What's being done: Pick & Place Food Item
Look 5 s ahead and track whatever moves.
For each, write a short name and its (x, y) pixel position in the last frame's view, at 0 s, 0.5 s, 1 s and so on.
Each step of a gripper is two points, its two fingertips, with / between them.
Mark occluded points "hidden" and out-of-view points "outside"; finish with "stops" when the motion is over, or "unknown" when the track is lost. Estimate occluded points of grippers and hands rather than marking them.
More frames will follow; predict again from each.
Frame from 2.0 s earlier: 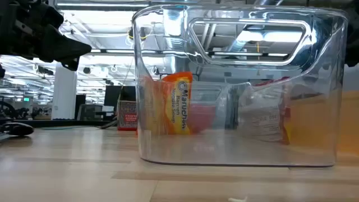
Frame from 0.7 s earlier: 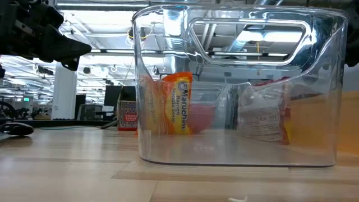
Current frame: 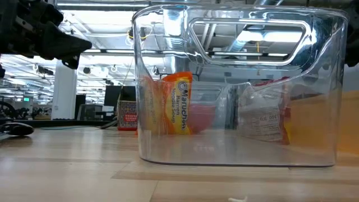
robot's left gripper: (91, 46)/(91, 46) (93, 16)/(93, 16) outside outside outside outside outside outside (142, 45)/(146, 43) (132, 88)/(132, 86) (130, 99)/(132, 100)
robot's right gripper: (286, 63)/(286, 63) (286, 63)/(286, 63) (286, 63)/(286, 63) outside outside outside outside outside outside stops

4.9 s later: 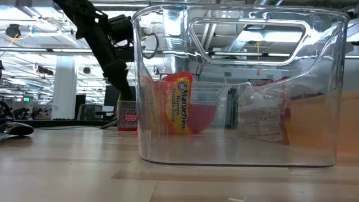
small red printed box: (129, 116) (129, 116) (129, 116) (126, 97) (127, 56) (151, 11) (173, 0) (178, 0) hidden hidden hidden
robot's left gripper: (130, 97)/(131, 98) (131, 108)/(133, 110) (129, 109)/(132, 110) (126, 107)/(130, 106) (120, 50)/(125, 40) (148, 9)/outside (173, 11)/outside (174, 6)/outside outside outside outside

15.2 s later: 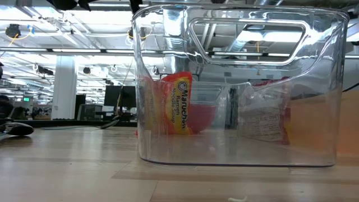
small red printed box: hidden (275, 16) (355, 31) (357, 53) (358, 76) (353, 99) (347, 101) (343, 101) (337, 103) (328, 106) (315, 110)
robot's right gripper: outside outside/(288, 9) outside outside outside outside outside outside/(344, 94) (358, 100)/(336, 101) (345, 101)/(324, 101) (325, 97)/(309, 98)

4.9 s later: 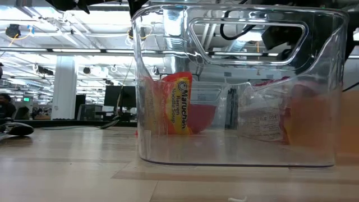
small red printed box: (315, 109) (313, 111) (311, 113) (310, 114) (311, 117) stops
robot's left gripper: outside outside outside outside outside outside outside outside (153, 27)/(150, 6) (155, 59)/(151, 50) (152, 76)/(149, 73)
robot's right gripper: (327, 96)/(311, 98) (325, 104)/(309, 104) (328, 103)/(309, 105) (332, 101)/(311, 104) (329, 90)/(310, 95) (305, 46)/(298, 59) outside/(276, 7) outside/(268, 2) outside/(268, 1) outside/(267, 3) outside/(267, 3)

